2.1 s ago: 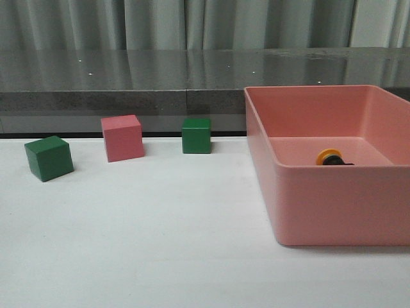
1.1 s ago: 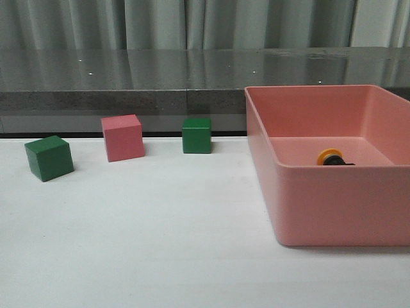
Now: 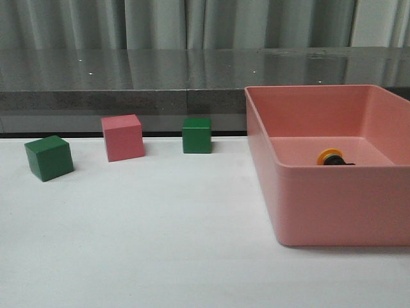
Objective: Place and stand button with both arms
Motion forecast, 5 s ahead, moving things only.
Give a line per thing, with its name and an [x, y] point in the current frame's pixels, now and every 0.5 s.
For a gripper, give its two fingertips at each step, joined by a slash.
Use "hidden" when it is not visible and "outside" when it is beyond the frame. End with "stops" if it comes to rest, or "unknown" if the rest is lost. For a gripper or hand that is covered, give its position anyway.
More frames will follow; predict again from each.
yellow-capped push button: [339, 167] [339, 167] [339, 167] [338, 169] [329, 126] [252, 86] [184, 115] [149, 175] [145, 200] stops
robot's right gripper: outside [335, 80]/[372, 79] [323, 154]/[357, 149] [319, 180]/[352, 176] [320, 162]/[344, 159] [242, 66]/[260, 60] [158, 159]/[164, 143] [144, 199]/[149, 180] [142, 203]/[150, 178] [133, 157]/[148, 135] outside

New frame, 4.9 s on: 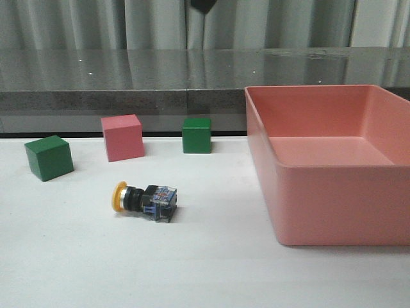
robot's left gripper: outside outside outside outside outside outside outside [48, 65]/[74, 84] [96, 118]/[114, 138] [133, 158]/[143, 175] [143, 150]/[146, 175]
robot's right gripper: [200, 3]/[200, 3] outside outside outside stops

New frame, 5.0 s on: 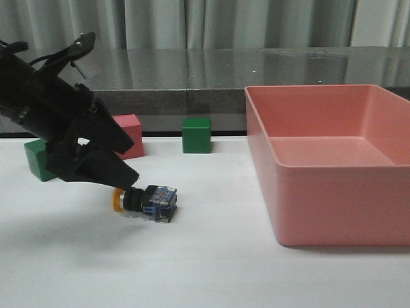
yellow-capped push button: [145, 201] [145, 201] [145, 201] [145, 201] [145, 201] [145, 202] [139, 196] [124, 179] [109, 163] [105, 174] [103, 180]
robot's left gripper: [143, 150]/[146, 175] [133, 154]/[127, 179] [140, 176]/[136, 200] [145, 176]/[141, 199] [146, 187]/[142, 211] [147, 193]/[145, 205] [138, 159]/[135, 169] [118, 121]/[110, 133] [112, 135]/[102, 150] [109, 159]/[101, 174] [107, 163]/[99, 178]

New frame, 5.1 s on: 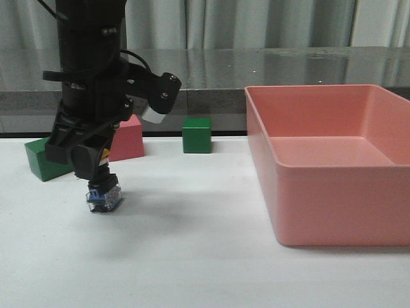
robot's left gripper: [106, 164]/[98, 179] [108, 145]/[88, 180] [85, 85]/[77, 121] outside/[36, 2] outside outside stops

